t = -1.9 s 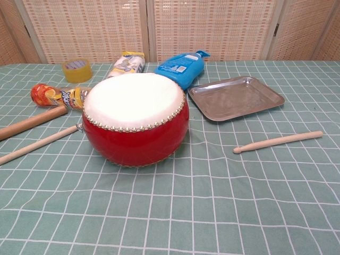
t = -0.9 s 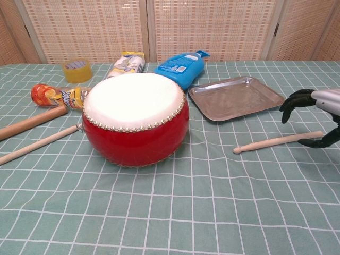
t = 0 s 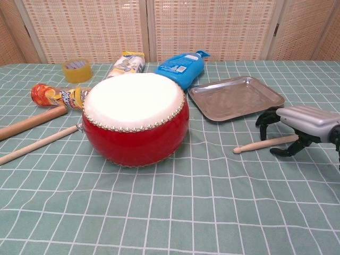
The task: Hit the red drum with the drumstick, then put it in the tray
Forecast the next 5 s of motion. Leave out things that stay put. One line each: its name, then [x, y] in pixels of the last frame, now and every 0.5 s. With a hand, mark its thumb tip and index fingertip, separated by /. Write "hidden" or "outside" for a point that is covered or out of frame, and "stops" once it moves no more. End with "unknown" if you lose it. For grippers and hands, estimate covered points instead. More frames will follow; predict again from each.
wooden drumstick: [278, 141] [277, 131] [279, 100] [288, 94] [301, 94] [298, 95] [303, 95] [317, 108] [312, 107] [309, 104] [302, 99]
five-fingered robot hand: [271, 151]/[263, 140] [268, 134]/[265, 125] [275, 96]/[271, 99] [287, 90]/[275, 93] [301, 92]/[286, 94] [298, 92]/[283, 96] [303, 92]/[286, 98] [290, 100]/[275, 106] [281, 106]/[271, 118] [272, 112]/[268, 119] [266, 112]/[267, 118]

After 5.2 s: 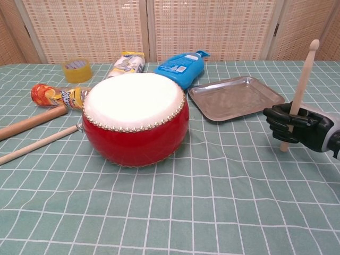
wooden drumstick: [299, 97] [303, 87] [285, 71] [231, 62] [173, 68] [155, 64] [167, 67] [163, 54] [171, 66] [165, 58] [167, 62]
five-fingered robot hand: [265, 112]/[268, 117] [269, 102]/[273, 109] [261, 89]/[263, 95] [226, 77]/[230, 79] [184, 68]/[187, 65] [171, 61]/[172, 56] [183, 62]/[182, 57] [181, 52]/[182, 46] [186, 62]/[186, 57] [182, 55]/[182, 50] [184, 60]/[184, 54]

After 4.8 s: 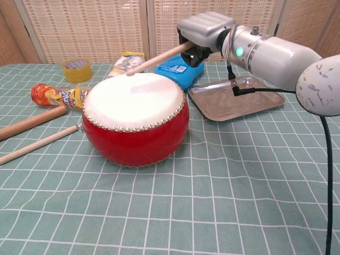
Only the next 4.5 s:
wooden drumstick: [165, 56] [172, 72] [160, 47] [169, 52] [231, 48] [228, 68] [221, 77] [216, 85] stops
five-fingered robot hand: [182, 54]/[182, 48] [186, 69]/[186, 63] [178, 46]/[181, 41] [186, 51]/[188, 45] [242, 56]/[246, 52] [239, 76]/[243, 72] [232, 85]/[235, 76] [230, 93]/[225, 62] [244, 71]/[238, 40] outside

